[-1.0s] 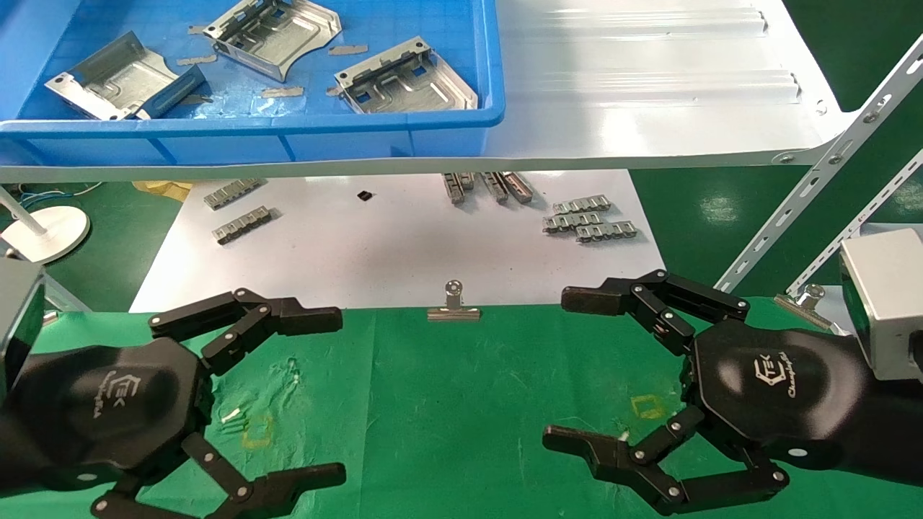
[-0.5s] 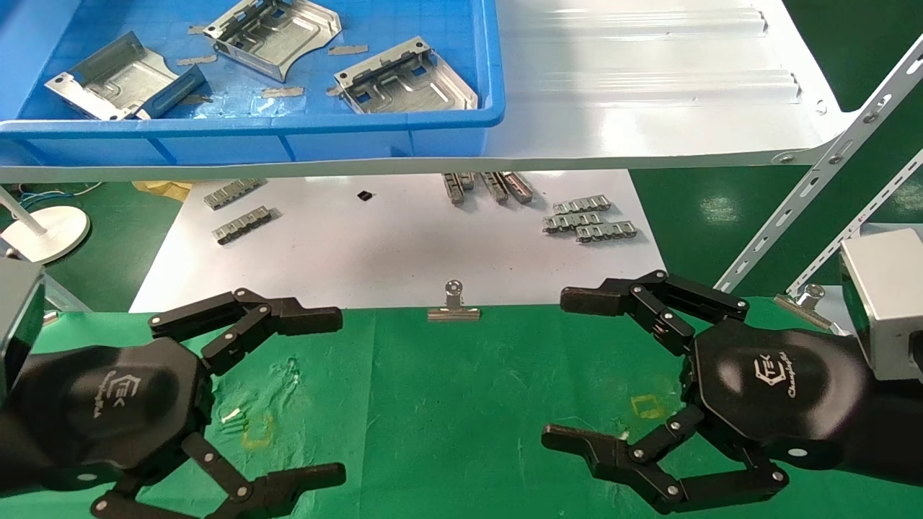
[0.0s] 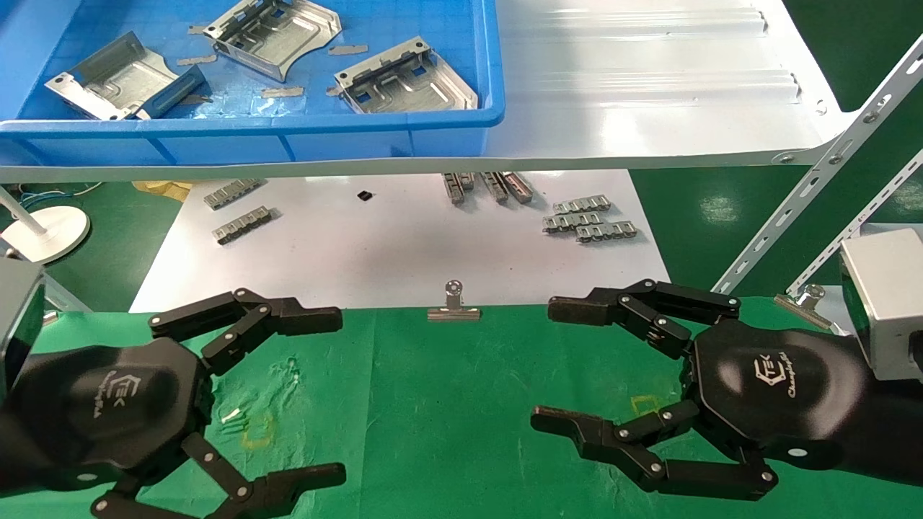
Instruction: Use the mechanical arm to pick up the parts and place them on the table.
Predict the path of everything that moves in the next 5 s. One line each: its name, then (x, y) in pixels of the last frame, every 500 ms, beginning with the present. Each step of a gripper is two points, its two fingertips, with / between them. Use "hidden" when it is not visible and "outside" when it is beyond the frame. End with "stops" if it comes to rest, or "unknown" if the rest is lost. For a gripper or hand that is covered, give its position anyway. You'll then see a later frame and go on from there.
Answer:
silver sheet-metal bracket: (274, 32) (274, 32) (274, 32) (274, 32) (274, 32) (274, 32) (274, 32) (278, 29) (342, 13) (318, 118) (241, 284)
robot's left gripper: (337, 452)/(335, 328) (337, 452)/(335, 328) (334, 395)/(325, 280) (318, 60)/outside outside (275, 10)/outside (264, 6)/outside outside outside (304, 57)/(300, 44) (268, 244)/(267, 234)
robot's right gripper: (543, 417)/(552, 304) (531, 383)/(537, 327) (529, 361)/(531, 346) (529, 357)/(530, 350) (529, 357)/(530, 350) (529, 362)/(531, 345) (532, 387)/(538, 324) (544, 420)/(553, 302) (552, 434)/(562, 295) stops

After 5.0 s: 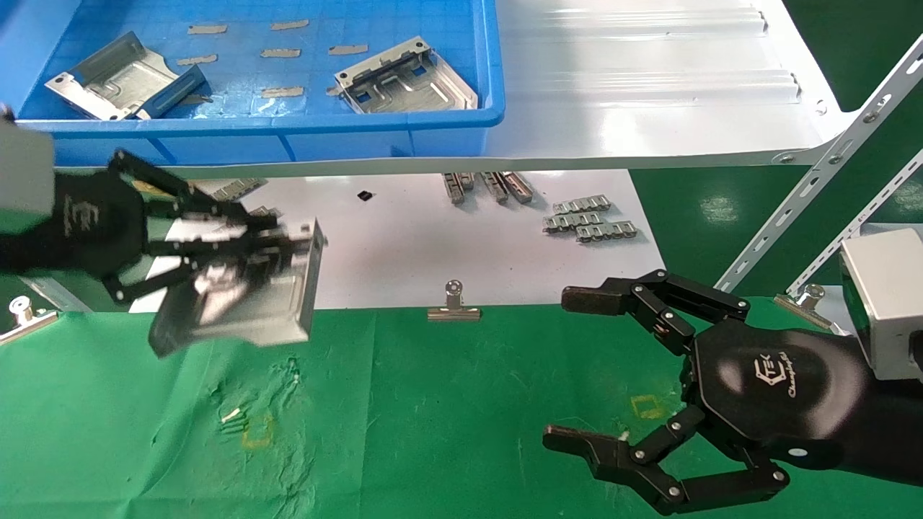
silver sheet-metal bracket: (241, 284) (248, 422) (251, 421) (258, 423) stops
robot's left gripper: (268, 244)/(267, 234) (269, 360)/(270, 353) (267, 379)/(268, 371) (267, 366)/(265, 341) (264, 350)/(250, 303) (279, 356)/(262, 294) (302, 356)/(287, 286) (319, 371)/(307, 288) (332, 419)/(326, 311) (338, 467)/(337, 337) unknown

